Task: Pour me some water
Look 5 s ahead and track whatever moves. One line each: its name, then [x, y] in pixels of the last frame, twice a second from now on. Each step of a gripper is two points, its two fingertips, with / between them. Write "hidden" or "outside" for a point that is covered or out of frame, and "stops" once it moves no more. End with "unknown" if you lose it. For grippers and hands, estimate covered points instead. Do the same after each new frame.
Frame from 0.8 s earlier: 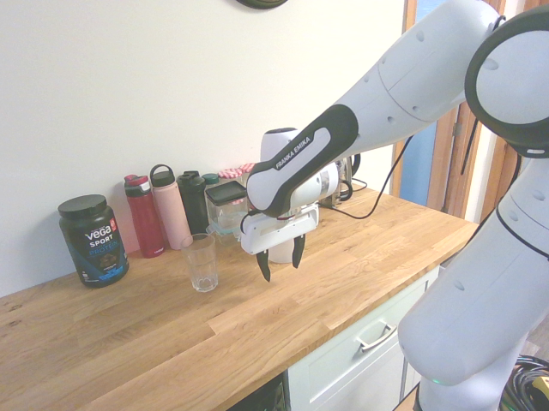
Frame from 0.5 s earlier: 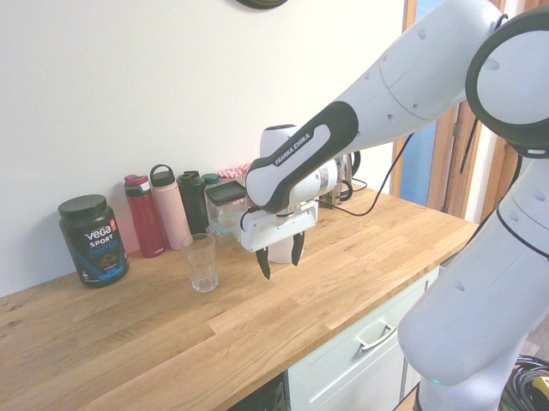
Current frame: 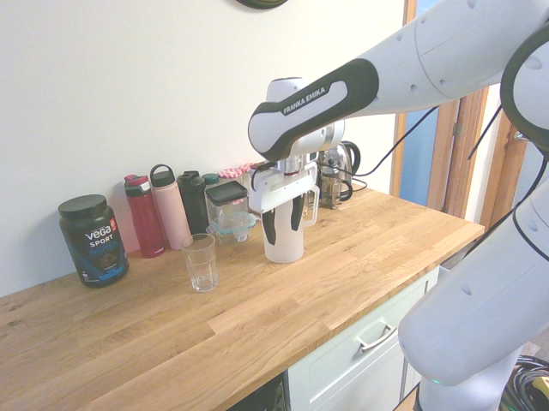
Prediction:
translucent pitcher with blue lid: [283, 217] [283, 217] [283, 217] [282, 216] [281, 215] [279, 214] [273, 214] [254, 215] [235, 217] [229, 219] [238, 226]
robot gripper: [273, 244]/[295, 230] [299, 208]/[310, 194] [304, 195]/[314, 183] [299, 205]/[312, 190] [300, 201]/[307, 192] [300, 198]/[304, 193] [294, 197]/[298, 192] [276, 195]/[279, 191] [257, 194]/[261, 189] [249, 193]/[252, 188] [251, 196]/[254, 190]

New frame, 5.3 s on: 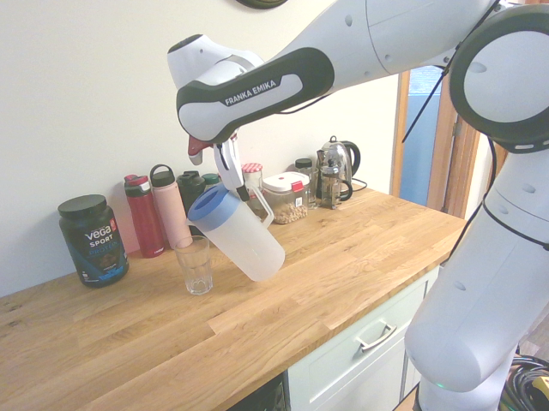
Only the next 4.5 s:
translucent pitcher with blue lid: [238, 232] [240, 230] [242, 229] [241, 222] [240, 214] [239, 206] [250, 198] [278, 197] [286, 208] [287, 212]
robot gripper: [246, 200]/[249, 195] [246, 200]/[248, 195] [245, 200]/[248, 194] [247, 192]/[250, 187] [250, 184]/[253, 180] [253, 176]/[256, 172] [272, 175]/[275, 170] [299, 180]/[303, 176] [305, 191]/[308, 187] [305, 195]/[309, 191]

